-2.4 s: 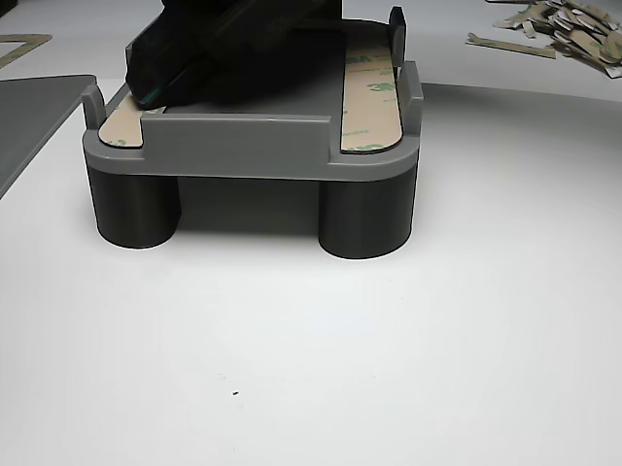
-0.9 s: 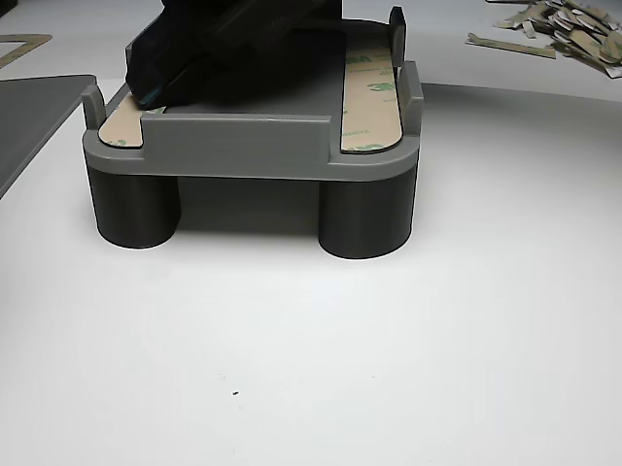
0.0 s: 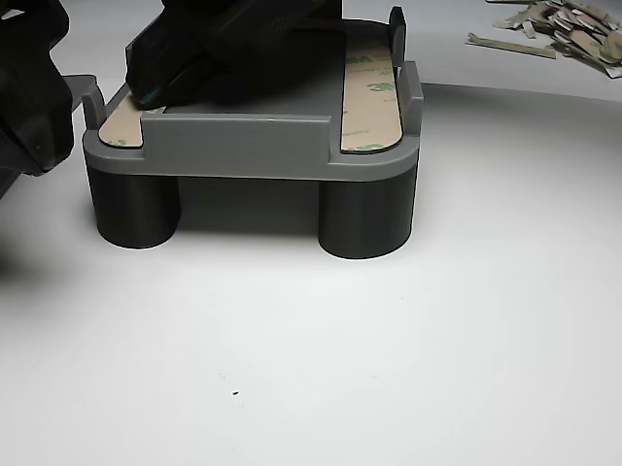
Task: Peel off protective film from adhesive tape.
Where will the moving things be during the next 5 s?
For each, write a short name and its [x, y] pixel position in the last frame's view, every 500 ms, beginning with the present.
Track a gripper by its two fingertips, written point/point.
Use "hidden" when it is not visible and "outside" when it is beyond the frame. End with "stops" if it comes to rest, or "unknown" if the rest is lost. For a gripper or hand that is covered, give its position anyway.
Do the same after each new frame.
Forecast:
left gripper: [41, 173]/[53, 165] [75, 157]/[87, 148] [85, 160]/[98, 150] [90, 167]/[102, 156] [94, 174]/[107, 163] [98, 176]/[111, 165] stops

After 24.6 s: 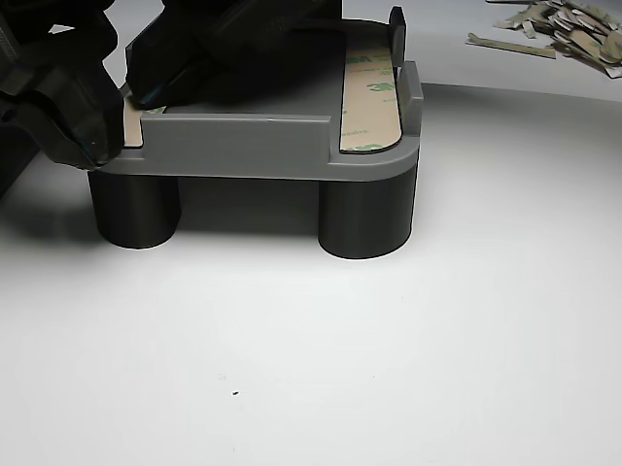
left gripper: [99, 166]/[112, 157] [103, 163]/[115, 154] [106, 160]/[119, 151] [110, 157]/[122, 149] [109, 158]/[121, 149] [108, 159]/[121, 150] [107, 160]/[120, 151] [102, 161]/[115, 152] [95, 156]/[108, 148] stops

